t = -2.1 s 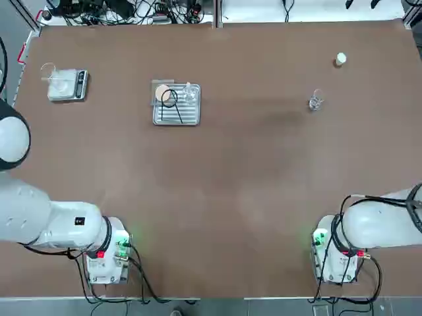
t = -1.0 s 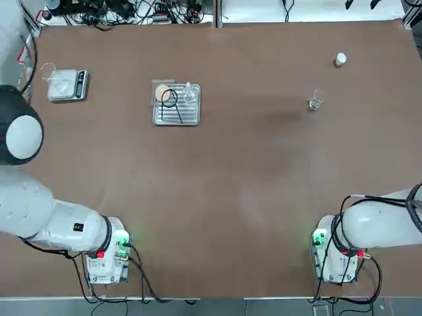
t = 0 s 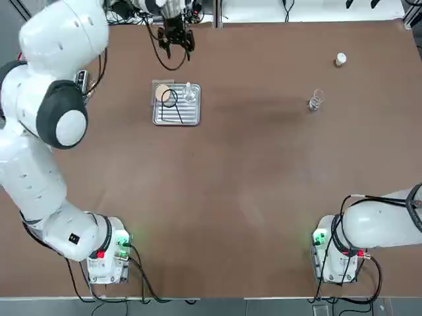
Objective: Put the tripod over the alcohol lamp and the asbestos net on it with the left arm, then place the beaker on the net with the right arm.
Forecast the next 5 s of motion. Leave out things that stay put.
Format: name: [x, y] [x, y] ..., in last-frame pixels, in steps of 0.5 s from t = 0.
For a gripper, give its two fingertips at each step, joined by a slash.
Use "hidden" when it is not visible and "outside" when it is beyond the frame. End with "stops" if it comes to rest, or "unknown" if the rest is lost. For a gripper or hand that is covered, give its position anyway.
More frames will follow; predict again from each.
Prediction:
glass alcohol lamp: [190, 94] [190, 94] [190, 94] [190, 94] [190, 94] [190, 94] [190, 94] [190, 94] [190, 89] [198, 81] [210, 95]
left gripper: [169, 58]/[189, 60] [177, 64]/[195, 64] [181, 76]/[197, 76] [183, 83]/[197, 83] [184, 86]/[195, 86] [184, 87]/[194, 87] [184, 87]/[192, 87] [185, 87]/[191, 87] [186, 83]/[192, 82] [193, 73]/[200, 73] [206, 88]/[213, 87]
right gripper: [347, 8]/[373, 8] [347, 8]/[371, 7] [346, 8]/[371, 7] [346, 9]/[371, 8] [347, 9]/[372, 8] [347, 9]/[372, 8] [347, 9]/[372, 9] [345, 13]/[369, 11] [345, 22]/[362, 17] [347, 36]/[350, 33] [346, 49]/[350, 55]

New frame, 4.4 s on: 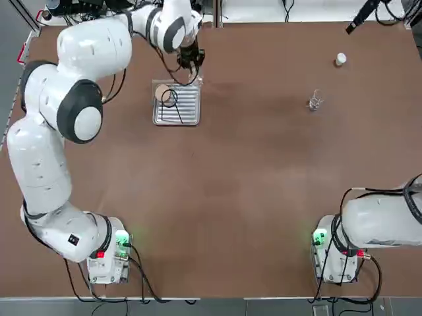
glass alcohol lamp: [195, 78] [207, 92] [220, 107] [230, 118] stops
left gripper: [191, 70]/[197, 70] [203, 85]/[210, 84] [216, 99]/[224, 98] [225, 109]/[234, 108] [221, 100]/[234, 99] [202, 93]/[216, 91] [173, 88]/[186, 86] [157, 89]/[169, 86] [159, 100]/[171, 97] [162, 110]/[172, 107] [163, 105]/[170, 103]
right gripper: [347, 33]/[350, 29] [346, 47]/[350, 51] [345, 60]/[349, 72] [343, 72]/[348, 90] [340, 75]/[343, 94] [336, 78]/[339, 97] [333, 80]/[335, 100] [330, 82]/[331, 101] [328, 82]/[329, 101] [326, 82]/[327, 101] [325, 83]/[326, 102]

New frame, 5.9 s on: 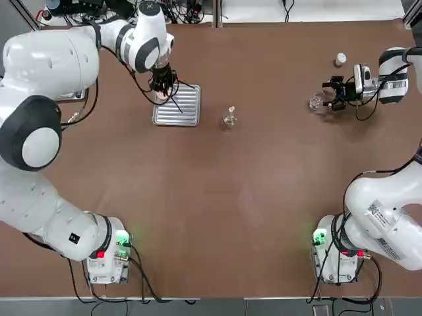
black wire tripod: [174, 92] [194, 94] [213, 99] [224, 107] [225, 111] [225, 113] [227, 115] stops
left gripper: [164, 95]/[167, 94] [185, 96]/[188, 95] [205, 99]/[208, 98] [216, 108]/[220, 107] [218, 112]/[221, 112] [217, 114]/[221, 113] [217, 115]/[221, 114] [214, 114]/[225, 111] [213, 111]/[229, 107] [196, 70]/[216, 66] [157, 50]/[178, 45]
right gripper: [322, 85]/[324, 104] [321, 89]/[322, 108] [320, 93]/[321, 111] [318, 92]/[319, 111] [316, 93]/[317, 109] [315, 94]/[316, 108] [315, 95]/[316, 107] [316, 93]/[316, 106] stops

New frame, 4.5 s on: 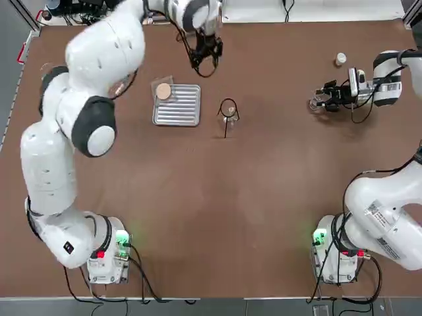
square asbestos net: [164, 91] [164, 91] [164, 91] [164, 91] [164, 91] [164, 91] [164, 91] [164, 91] [165, 92] [166, 86] [168, 79]
small glass beaker: [315, 101] [315, 101] [315, 101] [313, 99] [311, 98] [310, 97] [310, 96] [309, 93] [308, 88] [307, 85] [306, 83]
left gripper: [196, 70]/[216, 66] [157, 50]/[178, 45] [138, 51]/[151, 45] [141, 61]/[152, 55] [144, 72]/[153, 64] [147, 80]/[154, 72] [150, 82]/[156, 76] [152, 82]/[157, 77] [153, 81]/[156, 79] [154, 74]/[156, 72] [155, 66]/[157, 64]
right gripper: [315, 92]/[316, 104] [315, 92]/[316, 103] [315, 92]/[316, 103] [313, 90]/[314, 102] [311, 88]/[313, 100] [310, 87]/[311, 98] [310, 85]/[311, 97] [309, 83]/[310, 95] [307, 79]/[308, 92] [306, 77]/[307, 89] [305, 74]/[306, 87]

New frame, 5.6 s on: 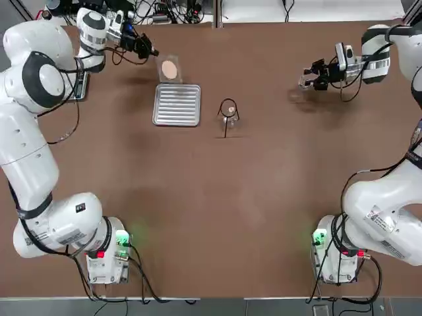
square asbestos net: [169, 70] [190, 77] [211, 84] [228, 92] [228, 100] [229, 104] stops
small glass beaker: [305, 80] [304, 80] [303, 80] [303, 80] [303, 80] [302, 80] [302, 80] [302, 80] [300, 80] [290, 76] [274, 76]
left gripper: [156, 55]/[158, 53] [177, 62]/[179, 60] [198, 69]/[200, 67] [214, 77]/[217, 74] [214, 86]/[217, 83] [215, 91]/[217, 88] [215, 92]/[218, 89] [213, 93]/[217, 86] [211, 87]/[216, 74] [179, 77]/[187, 65] [140, 63]/[148, 52]
right gripper: [303, 72]/[305, 84] [303, 72]/[304, 84] [302, 72]/[304, 84] [302, 72]/[303, 84] [302, 72]/[303, 84] [301, 73]/[303, 84] [301, 73]/[302, 84] [301, 73]/[303, 84] [299, 74]/[300, 85] [288, 68]/[289, 79] [272, 68]/[273, 79]

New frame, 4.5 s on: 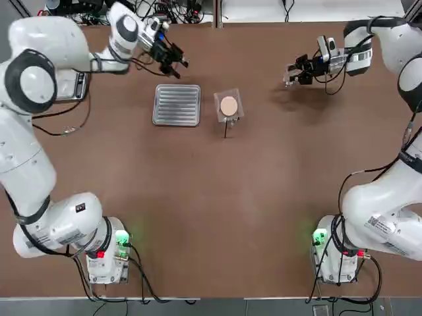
small glass beaker: [290, 76] [274, 76] [257, 76] [241, 76] [235, 87] [230, 93] [230, 93] [230, 97] stops
left gripper: [179, 77]/[187, 65] [140, 63]/[148, 52] [102, 48]/[109, 38] [64, 34]/[70, 25] outside outside outside outside outside outside outside
right gripper: [288, 68]/[289, 79] [272, 68]/[273, 79] [256, 68]/[256, 80] [239, 68]/[239, 80] [233, 78]/[233, 90] [229, 83]/[228, 95] [229, 84]/[228, 97] [229, 87]/[229, 100] [229, 88]/[228, 101] [231, 85]/[230, 103] [233, 85]/[232, 105]

